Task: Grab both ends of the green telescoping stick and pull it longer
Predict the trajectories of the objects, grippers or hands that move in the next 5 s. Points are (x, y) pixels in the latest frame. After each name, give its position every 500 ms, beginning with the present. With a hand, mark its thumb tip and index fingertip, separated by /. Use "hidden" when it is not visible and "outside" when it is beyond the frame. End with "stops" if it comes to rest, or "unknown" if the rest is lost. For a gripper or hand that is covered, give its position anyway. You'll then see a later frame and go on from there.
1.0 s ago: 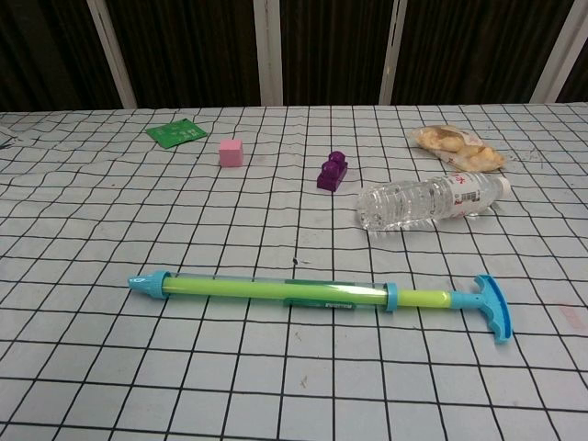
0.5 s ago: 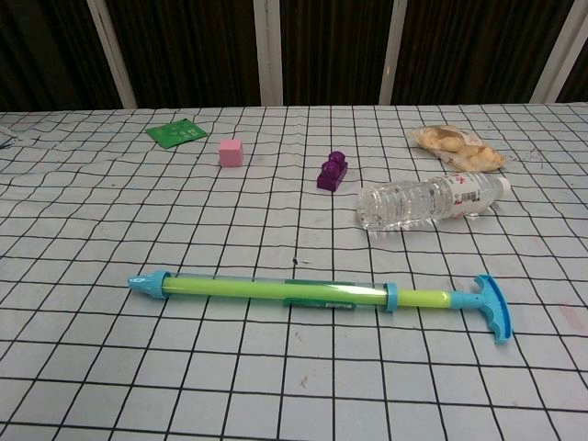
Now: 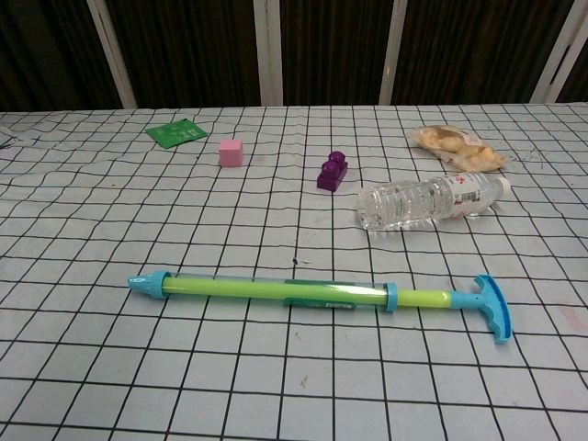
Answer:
green and blue telescoping stick: (321, 294) (321, 294) (321, 294) (321, 294) (322, 295) (334, 293) (331, 295) (329, 291) (330, 294) (336, 295) (341, 298)
left robot hand: outside outside outside outside outside outside outside (71, 244)/(92, 186) (143, 284)/(152, 239) (176, 302)/(178, 264) (189, 304)/(183, 277)
right robot hand: outside (526, 296)/(500, 241) (458, 328)/(443, 285) (449, 327)/(440, 290) (446, 314)/(445, 294) (458, 311)/(457, 291) (454, 314)/(453, 294) (452, 309)/(451, 289) (453, 313)/(453, 292) (458, 314)/(457, 294) (464, 316)/(463, 295)

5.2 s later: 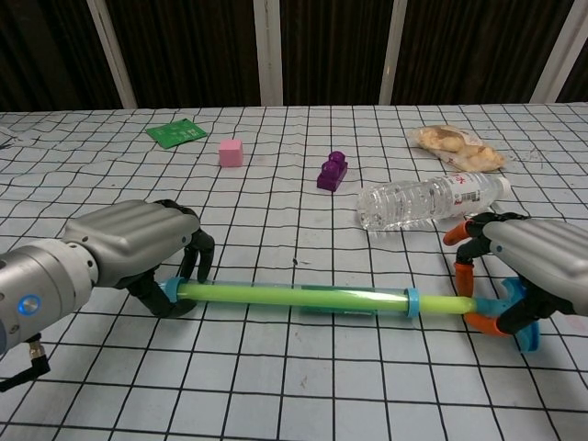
green and blue telescoping stick: (344, 299) (339, 284) (334, 267) (327, 251) (322, 234) (322, 223) (332, 228) (341, 238) stops
left robot hand: (194, 303)/(183, 281) (185, 291)/(174, 268) (154, 277)/(144, 253) (114, 263)/(105, 240) (84, 251)/(75, 228) (68, 242)/(58, 221) (62, 252)/(69, 210) (46, 270)/(80, 188) (33, 269)/(72, 178) outside outside
right robot hand: (466, 317)/(465, 296) (469, 300)/(468, 280) (486, 280)/(486, 260) (514, 261)/(513, 241) (546, 241)/(546, 221) (574, 228)/(575, 209) (585, 235)/(581, 183) (586, 248)/(575, 145) outside outside outside

